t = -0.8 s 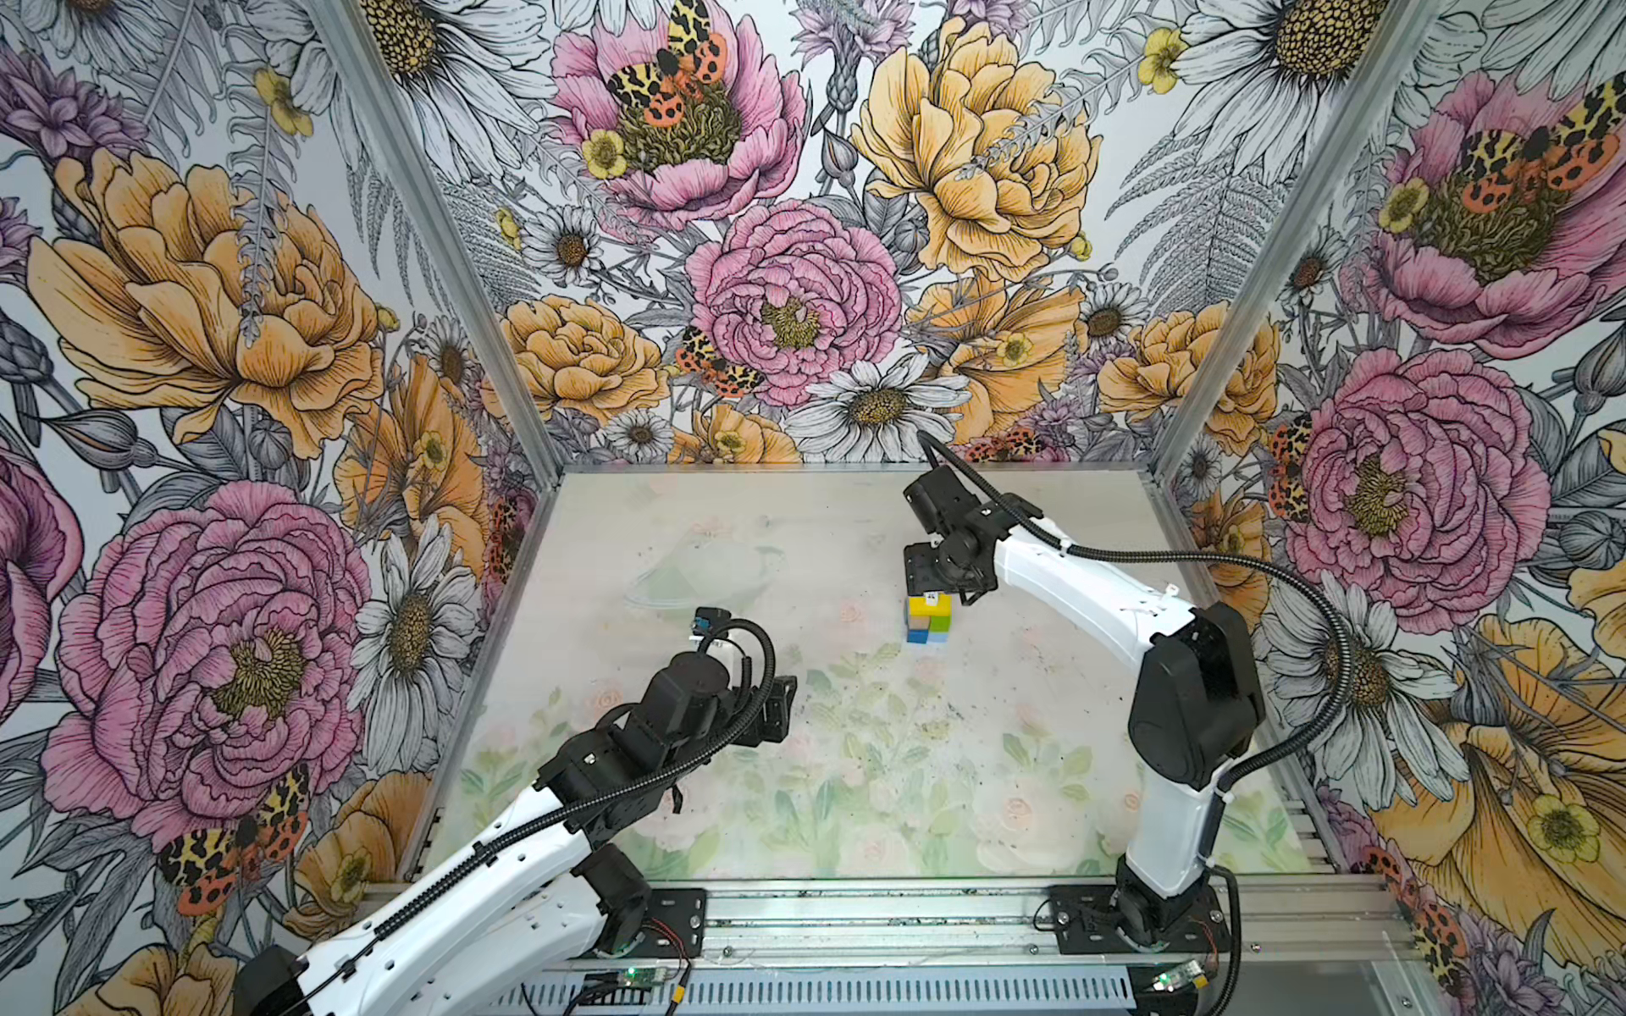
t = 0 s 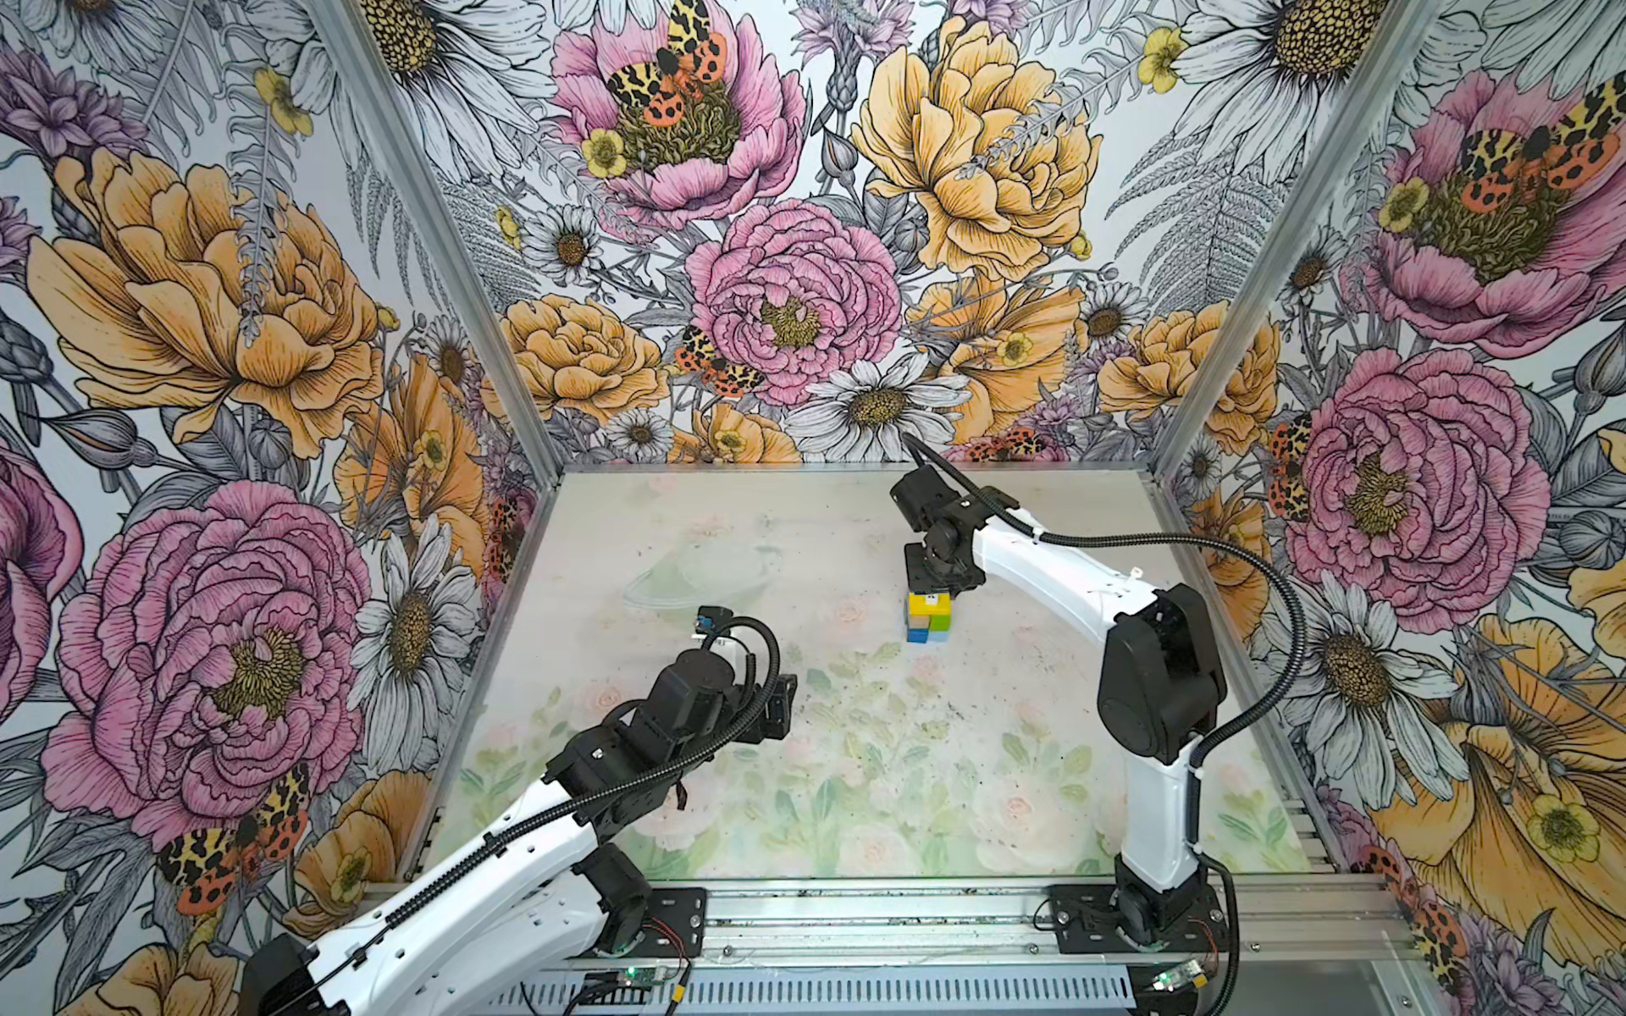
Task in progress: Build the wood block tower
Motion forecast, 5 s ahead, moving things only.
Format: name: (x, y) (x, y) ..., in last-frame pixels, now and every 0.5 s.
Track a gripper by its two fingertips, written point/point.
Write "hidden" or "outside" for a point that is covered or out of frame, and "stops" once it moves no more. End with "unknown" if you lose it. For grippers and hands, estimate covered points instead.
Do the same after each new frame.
robot's left gripper: (727, 675)/(794, 681) (726, 675)/(793, 680) (726, 675)/(793, 680) (726, 675)/(793, 679) (715, 670)/(783, 671) (678, 645)/(750, 636) (613, 644)/(688, 626) (588, 622)/(660, 601) (596, 623)/(662, 605) (603, 606)/(667, 594) (600, 593)/(665, 582)
robot's right gripper: (926, 580)/(952, 578) (927, 582)/(949, 580) (924, 581)/(946, 579) (922, 583)/(947, 581) (925, 550)/(983, 546) (1018, 597)/(1093, 602) (1066, 628)/(1138, 648) (1073, 619)/(1145, 637) (1075, 596)/(1144, 614) stops

